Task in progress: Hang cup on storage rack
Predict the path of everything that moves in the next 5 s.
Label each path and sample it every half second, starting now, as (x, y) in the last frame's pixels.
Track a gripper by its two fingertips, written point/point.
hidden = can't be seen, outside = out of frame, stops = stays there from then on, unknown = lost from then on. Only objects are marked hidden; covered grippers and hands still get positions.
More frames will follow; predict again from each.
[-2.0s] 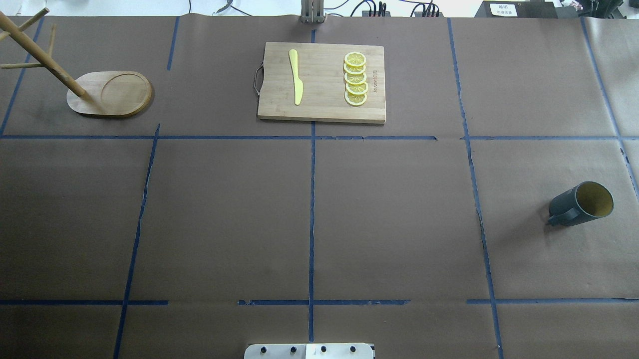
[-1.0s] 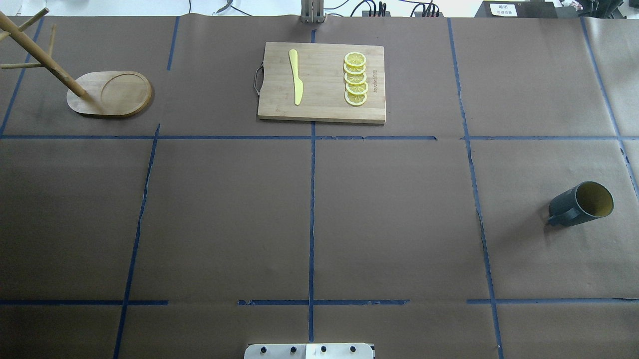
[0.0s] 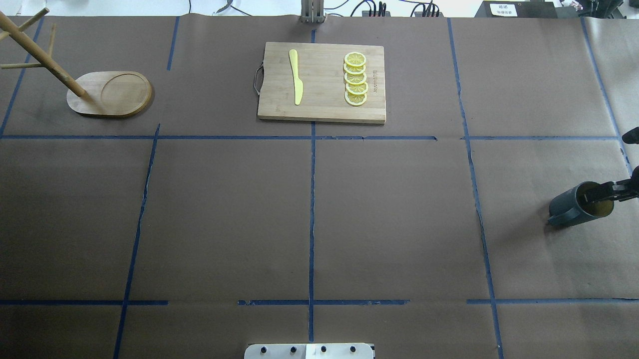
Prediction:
dark teal cup: (580, 204) (578, 206) (576, 209) (560, 200) (492, 173) (368, 185) (310, 200) (310, 204) (313, 209) stops
robot's right gripper: (580, 202)/(615, 198) (574, 212)/(608, 207) (583, 210)/(587, 210) (573, 204)/(575, 203) (499, 178)/(501, 178) (385, 190)/(387, 190) (328, 207)/(330, 208) (328, 210)/(330, 210) (317, 209)/(337, 210) (306, 200)/(347, 204) (336, 173)/(380, 177)

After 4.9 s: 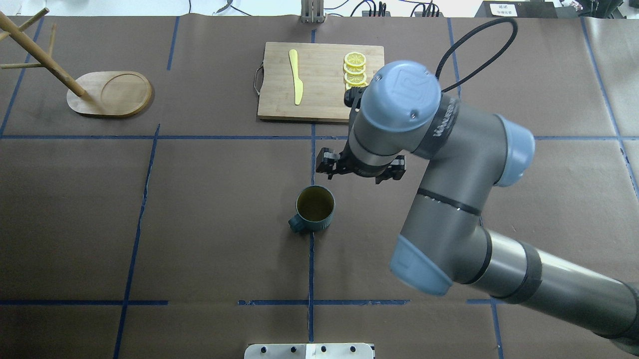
robot's left gripper: outside outside outside outside outside (10, 131)/(30, 156) (125, 156)/(143, 185) (237, 208)/(257, 240) (275, 215)/(299, 245) (283, 208)/(307, 236) (288, 209)/(309, 233)
robot's right gripper: (330, 178)/(373, 182) (439, 130)/(480, 127) (583, 139)/(621, 129) outside outside stops

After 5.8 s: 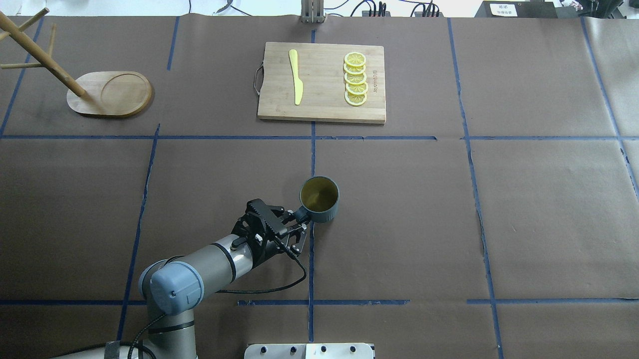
dark teal cup: (318, 199) (322, 171) (308, 123) (246, 40) hidden hidden hidden (73, 2) (55, 7) (44, 13) (43, 18)
robot's left gripper: (301, 214)/(307, 220) (312, 199)/(319, 203) (305, 149)/(310, 147) (256, 60)/(253, 50) outside outside outside (72, 8)/outside (56, 9)/outside (48, 23)/(38, 14) (56, 37)/(29, 11)

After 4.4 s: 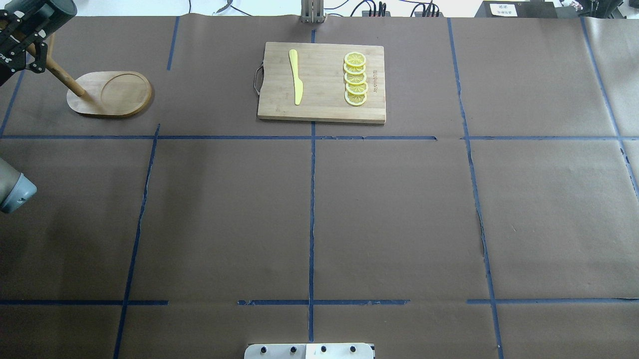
robot's left gripper: (49, 20)/(39, 11) (54, 34)/(32, 13) (60, 43)/(19, 6) (38, 54)/outside (10, 91)/outside (11, 136)/(6, 119) outside/(17, 144) outside outside outside outside

